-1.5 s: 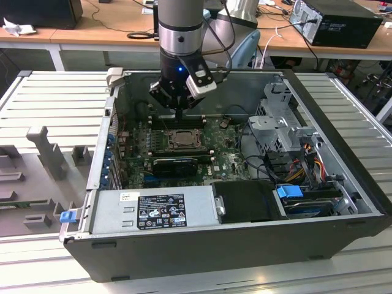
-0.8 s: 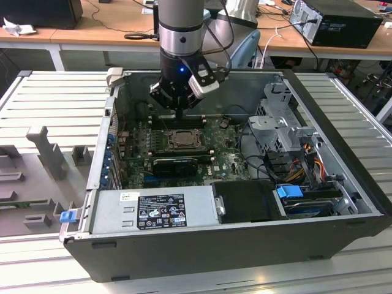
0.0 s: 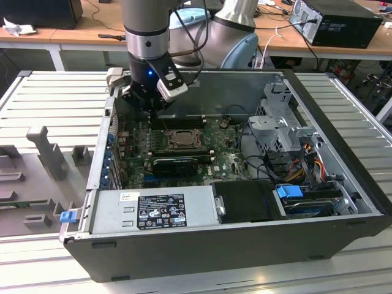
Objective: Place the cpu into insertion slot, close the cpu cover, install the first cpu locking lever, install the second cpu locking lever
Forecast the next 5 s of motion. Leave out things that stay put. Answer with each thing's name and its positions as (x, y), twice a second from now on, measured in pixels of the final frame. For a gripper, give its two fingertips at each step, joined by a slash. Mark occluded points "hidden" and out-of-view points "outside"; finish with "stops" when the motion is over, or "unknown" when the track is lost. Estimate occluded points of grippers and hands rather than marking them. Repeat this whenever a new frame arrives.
metal cpu locking lever: (165, 124) (165, 124) (165, 124) (166, 124) (166, 124) (167, 124) (168, 124) (168, 123) (173, 124) (179, 124) (181, 124)
gripper: (154, 122)/(154, 123) (154, 119)/(154, 120) (154, 118)/(154, 118) (155, 118)/(155, 118) (157, 118)/(157, 118) (159, 118)/(159, 118) (162, 118)/(162, 118) (164, 118)/(164, 118) (166, 118)/(165, 118) (168, 118)/(168, 118) (170, 118)/(170, 118)

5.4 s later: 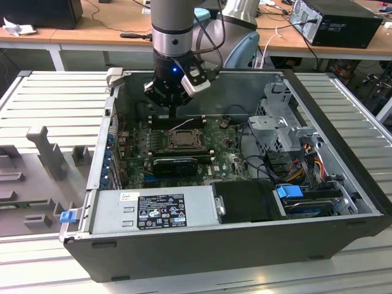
gripper: (173, 118)/(173, 118) (176, 115)/(176, 115) (181, 118)/(181, 118) (184, 121)/(184, 121) (185, 121)/(184, 121) (185, 121)/(184, 121) (185, 121)/(184, 121) (185, 122)/(185, 122) stops

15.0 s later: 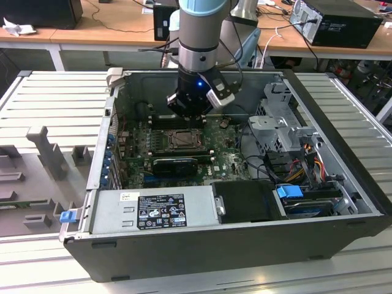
gripper: (191, 128)/(191, 128) (192, 130)/(192, 130) (192, 133)/(192, 133) (193, 134)/(192, 134) (193, 134)/(193, 134) (193, 139)/(193, 139) (192, 141)/(192, 141) (189, 143)/(189, 143) stops

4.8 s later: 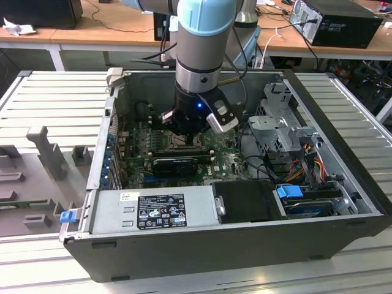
gripper: (189, 144)/(188, 144) (188, 145)/(188, 145) (188, 147)/(188, 147) (188, 147)/(188, 147) (188, 146)/(188, 146) (188, 142)/(187, 142) (179, 145)/(179, 145) (177, 148)/(177, 148) (171, 151)/(171, 151) stops

